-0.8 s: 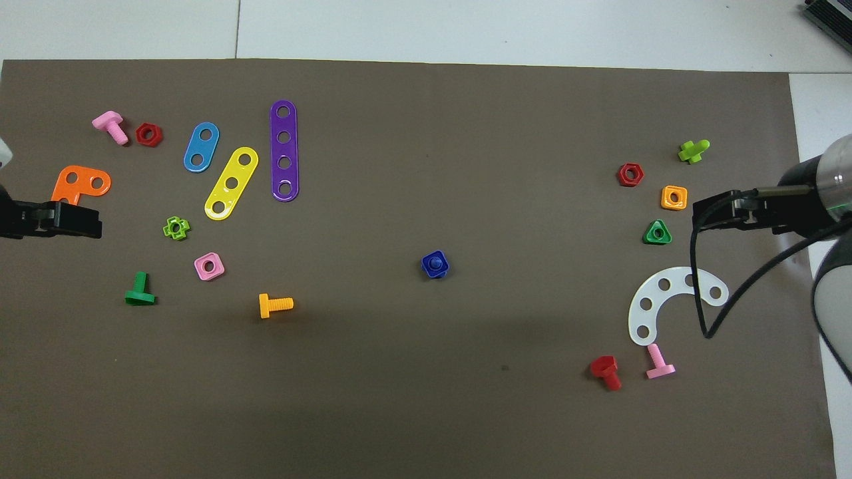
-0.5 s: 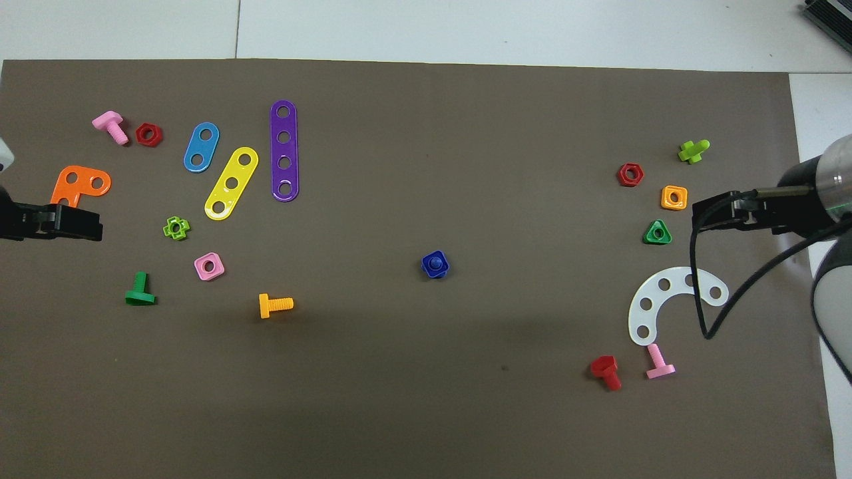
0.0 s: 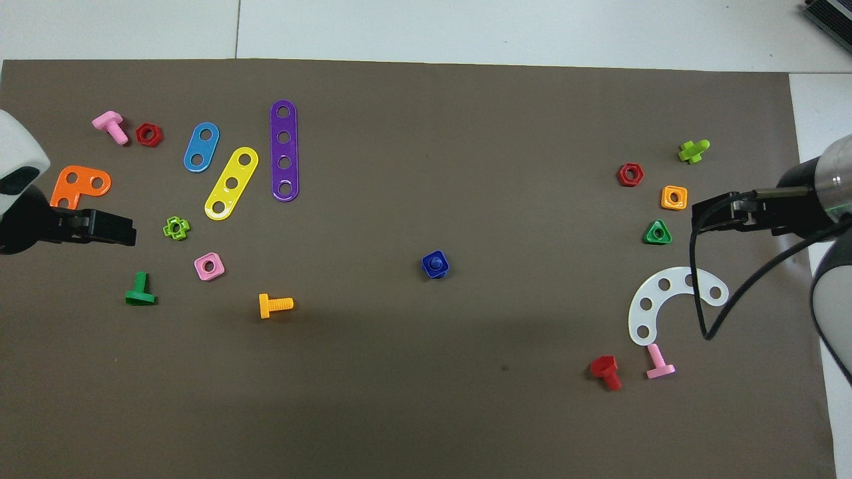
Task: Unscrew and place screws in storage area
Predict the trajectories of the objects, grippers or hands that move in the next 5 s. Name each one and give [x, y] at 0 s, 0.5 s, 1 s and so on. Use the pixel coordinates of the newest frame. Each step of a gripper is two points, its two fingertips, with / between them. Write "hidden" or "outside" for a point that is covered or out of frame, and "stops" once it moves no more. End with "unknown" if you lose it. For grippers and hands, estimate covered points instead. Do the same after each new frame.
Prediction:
blue square nut: [435, 265] [435, 265] [435, 265] [435, 265] hidden hidden hidden hidden hidden [368, 211] [302, 211]
robot's left gripper: [127, 235]/[57, 233] [256, 247]/[194, 254] [369, 246]/[319, 261] [421, 219]/[379, 242] [450, 245]/[413, 265] [446, 253]/[415, 270] [443, 260]/[414, 275] [439, 262]/[419, 272] [431, 245]/[411, 256] [376, 190]/[356, 204] [307, 211]/[282, 216]
robot's right gripper: [769, 225]/[696, 225] [770, 226]/[698, 226] [770, 226]/[698, 226] [772, 226]/[699, 225] [772, 226]/[699, 225] [772, 226]/[699, 225] [773, 226]/[701, 225] [774, 226]/[701, 225] [773, 226]/[701, 225] [756, 224]/[685, 224] [643, 218]/[581, 219]

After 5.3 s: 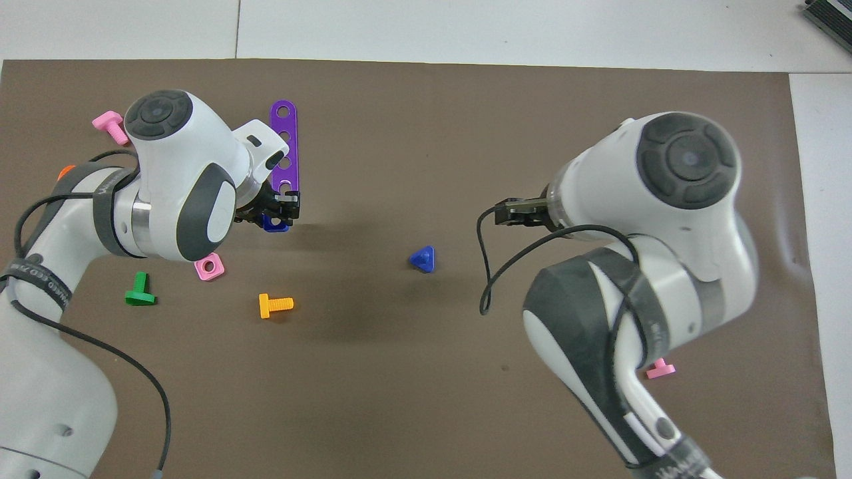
blue triangular-head screw: [422, 259] [422, 259] hidden hidden hidden hidden [576, 241] [599, 239] stops
robot's left gripper: [286, 218]/[262, 219] [280, 232]/[256, 231] [230, 217]/[178, 216] [95, 238]/[30, 234] [78, 228]/[7, 220] [77, 234]/[1, 223] [92, 226]/[14, 223] [99, 224]/[19, 222] [87, 230]/[8, 230] [88, 237]/[10, 239] [81, 229]/outside
robot's right gripper: [566, 217]/[509, 218] [465, 239]/[417, 240] [435, 243]/[398, 245] [438, 251]/[407, 253] [433, 253]/[423, 254] [512, 244]/[502, 245] [578, 231]/[568, 232] [611, 231]/[602, 231] [632, 225]/[587, 226] [679, 202]/[623, 198] [746, 194]/[678, 186]

